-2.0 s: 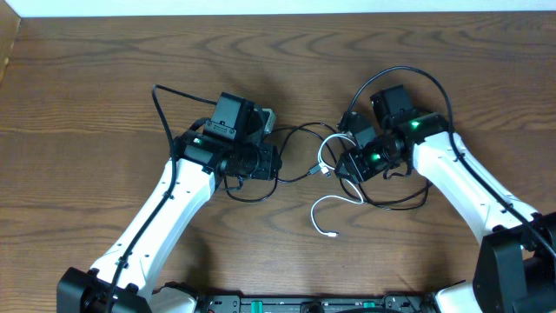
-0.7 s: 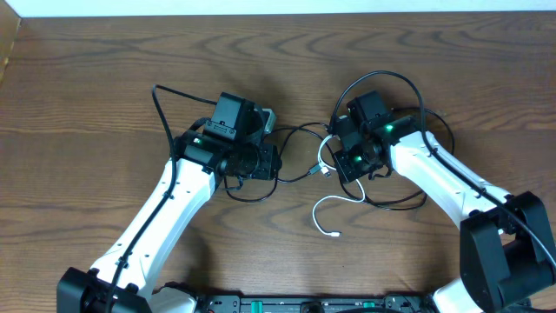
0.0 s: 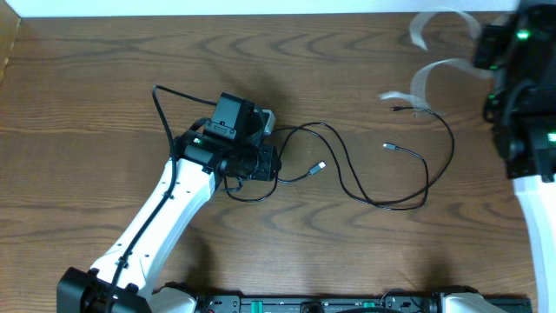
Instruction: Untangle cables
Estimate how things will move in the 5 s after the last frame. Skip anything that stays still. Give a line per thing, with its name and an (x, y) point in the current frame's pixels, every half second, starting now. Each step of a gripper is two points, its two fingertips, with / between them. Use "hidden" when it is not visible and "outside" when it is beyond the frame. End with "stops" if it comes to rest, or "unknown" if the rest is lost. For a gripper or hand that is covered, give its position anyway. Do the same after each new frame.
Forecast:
white cable: (447, 54) (533, 120) (523, 127) (529, 153) (532, 163) stops
black cable: (328, 166) (328, 166) (328, 166) (328, 166) (328, 166) (328, 166) (328, 166) (328, 165) (328, 160) (328, 148) (328, 146)
black cable: (365, 158) (365, 158) (365, 158) (365, 158) (365, 158) (365, 158) (365, 158) (365, 158) (364, 158) (352, 147) (349, 145)
robot's right gripper: (529, 14)/(529, 14) outside outside outside (500, 117)/(526, 131) (392, 151)/(414, 148) (355, 185)/(368, 176) (357, 194)/(363, 191) (354, 169)/(354, 169) (362, 15)/(362, 15) (390, 108)/(396, 107)

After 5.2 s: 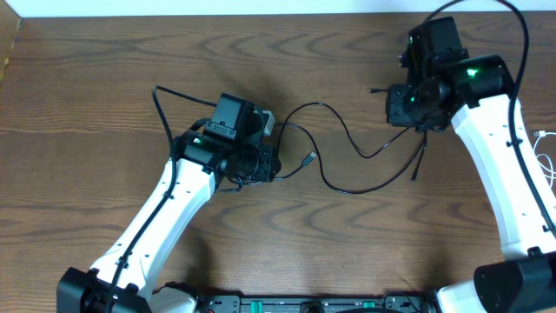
black cable: (328, 146) (328, 146) (327, 149) (332, 115) (338, 81) (369, 55) (361, 59) (370, 91) (411, 130) (436, 157) (436, 167)
black cable: (349, 145) (349, 145) (349, 145) (358, 146) (367, 147) (390, 148) (390, 150) (384, 151) (383, 150) (382, 147) (381, 142)
robot's right gripper: (393, 115)/(404, 116) (375, 139)/(393, 145) (357, 155)/(363, 157) (353, 141)/(353, 141) (426, 3)/(426, 3) outside outside (440, 80)/(440, 80) (506, 127)/(506, 127) (527, 126)/(554, 143) (465, 138)/(489, 149)

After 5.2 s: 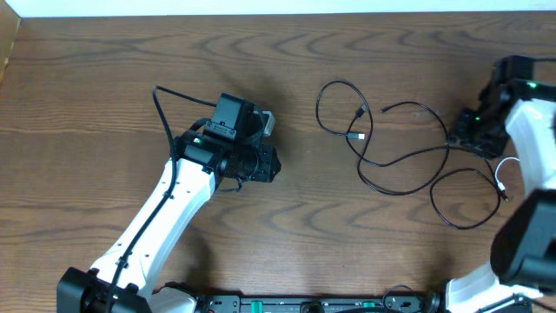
black cable: (436, 171) (436, 171) (436, 172) (436, 172) (436, 172) (437, 172) (437, 171) (436, 168) (431, 162) (415, 158) (383, 162)
black cable: (381, 139) (381, 139) (381, 139) (381, 139) (382, 139) (384, 139) (385, 138) (383, 137) (376, 135) (365, 137) (354, 149)
robot's right gripper: (446, 139)/(468, 149) (434, 137)/(454, 146) (448, 137)/(466, 149) (449, 144)/(454, 163) (452, 145)/(454, 154) (459, 150)/(463, 162) (460, 141)/(465, 160) (446, 129)/(457, 147) (430, 132)/(436, 138) (410, 139)/(410, 139) (377, 129)/(377, 129)

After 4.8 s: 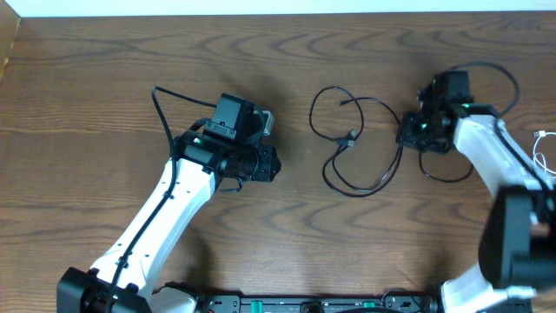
black cable: (401, 158) (362, 167) (378, 120) (430, 104) (452, 115) (453, 115) (453, 115) (453, 117) (457, 116) (473, 106) (455, 132)
black cable: (357, 141) (351, 159) (348, 166) stops
robot's right gripper: (400, 136)/(400, 136) (347, 150)/(347, 150) (372, 93)/(372, 93) (520, 51)/(520, 51) outside (497, 116)/(508, 123) (452, 133)/(463, 137) (450, 140)/(455, 142) (447, 149)/(447, 149) (525, 109)/(525, 109) outside

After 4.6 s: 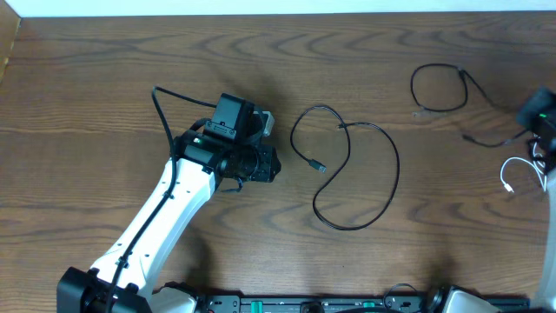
white cable: (533, 163) (533, 163) (533, 163) (533, 163) (533, 163) (533, 163) (533, 162) (534, 161) (543, 163) (542, 168) (543, 171)
black cable: (476, 104) (449, 139) (449, 139) (449, 139) (450, 140) (450, 141) (458, 140) (508, 126) (543, 170) (526, 163) (523, 165)
robot's right gripper: (553, 111)/(553, 111) outside (496, 124)/(508, 133) (456, 133)/(468, 140) (457, 138)/(469, 146) (458, 142)/(462, 145) (460, 148)/(460, 148) outside outside outside (434, 99)/(462, 107)

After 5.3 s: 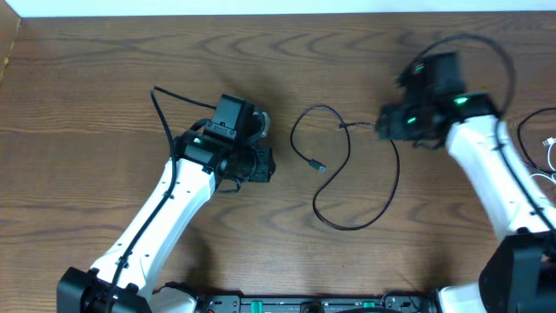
black cable: (348, 166) (348, 166) (348, 166) (348, 166) (349, 165) (350, 164) (355, 160) (410, 117) (477, 115) (524, 120) (534, 121)
robot's left gripper: (259, 167)/(273, 168) (217, 175)/(232, 171) (180, 176)/(198, 168) (170, 179)/(188, 168) (172, 180)/(191, 169) (173, 180)/(191, 169) (173, 182)/(191, 171) (176, 183)/(194, 172) stops
robot's right gripper: (373, 129)/(400, 128) (320, 189)/(343, 179) (308, 213)/(330, 199) (310, 218)/(330, 205) (311, 224)/(329, 211) (321, 223)/(324, 221) (334, 202)/(334, 202) (467, 95)/(467, 95) outside outside outside

